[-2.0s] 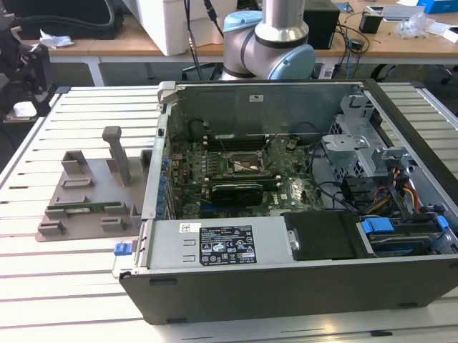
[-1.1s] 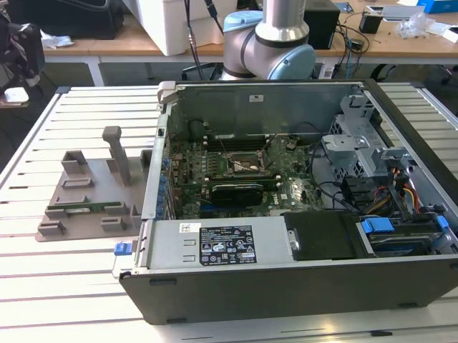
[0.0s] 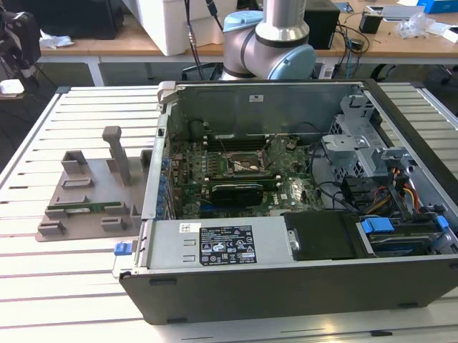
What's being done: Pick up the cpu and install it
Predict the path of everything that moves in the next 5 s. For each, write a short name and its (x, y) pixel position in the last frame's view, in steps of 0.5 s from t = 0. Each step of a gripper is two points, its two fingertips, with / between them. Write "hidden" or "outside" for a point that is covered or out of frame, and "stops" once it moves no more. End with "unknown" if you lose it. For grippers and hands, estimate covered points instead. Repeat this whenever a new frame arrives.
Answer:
silver square CPU: (10, 89) (17, 89) (28, 89) (41, 89) (54, 88) (67, 88) (81, 87) (94, 86) (105, 86) (117, 87) (128, 89)
gripper: (33, 92)/(1, 94) (42, 92)/(10, 94) (54, 92)/(22, 93) (65, 92)/(33, 93) (82, 91)/(51, 93) (93, 91)/(62, 92) (103, 90)/(72, 91) (113, 90)/(83, 91) (126, 89)/(96, 91) (138, 90)/(109, 91) (149, 94)/(120, 95)

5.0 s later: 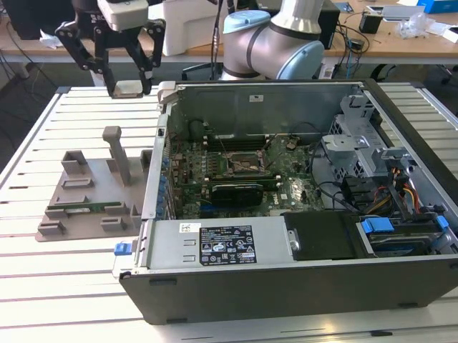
silver square CPU: (128, 89) (145, 91) (163, 93) (178, 94) (184, 95) (187, 97) (190, 101) (192, 103) (195, 105) (197, 108) (199, 110)
gripper: (149, 94)/(120, 95) (165, 97)/(137, 97) (183, 97)/(155, 98) (194, 98)/(166, 98) (199, 98)/(172, 99) (202, 101)/(175, 102) (204, 104)/(177, 105) (207, 110)/(181, 111) (210, 112)/(184, 113) (212, 113)/(186, 114) (213, 113)/(187, 114)

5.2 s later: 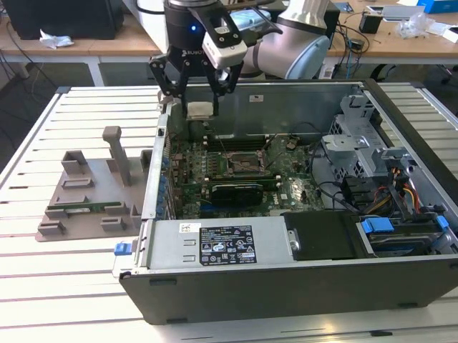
silver square CPU: (200, 111) (202, 111) (204, 112) (207, 112) (210, 113) (214, 114) (217, 116) (220, 118) (223, 119) (232, 120) (239, 121)
gripper: (214, 114)/(188, 114) (216, 114)/(190, 115) (218, 115)/(192, 116) (221, 115)/(195, 116) (223, 116)/(198, 117) (226, 116)/(200, 117) (228, 117)/(203, 118) (232, 118)/(207, 119) (235, 122)/(211, 123) (243, 123)/(219, 124) (251, 123)/(227, 124)

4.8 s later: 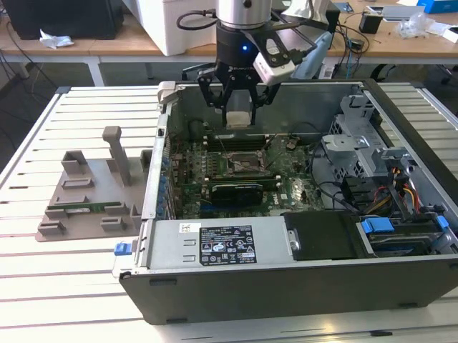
silver square CPU: (238, 120) (241, 121) (244, 123) (245, 124) (247, 126) (248, 129) (250, 133) (252, 136) stops
gripper: (249, 123)/(225, 124) (252, 124)/(229, 125) (254, 126)/(231, 126) (256, 127)/(233, 128) (258, 129)/(235, 129) (259, 132)/(236, 133) (260, 136)/(238, 137) (263, 139)/(241, 139) stops

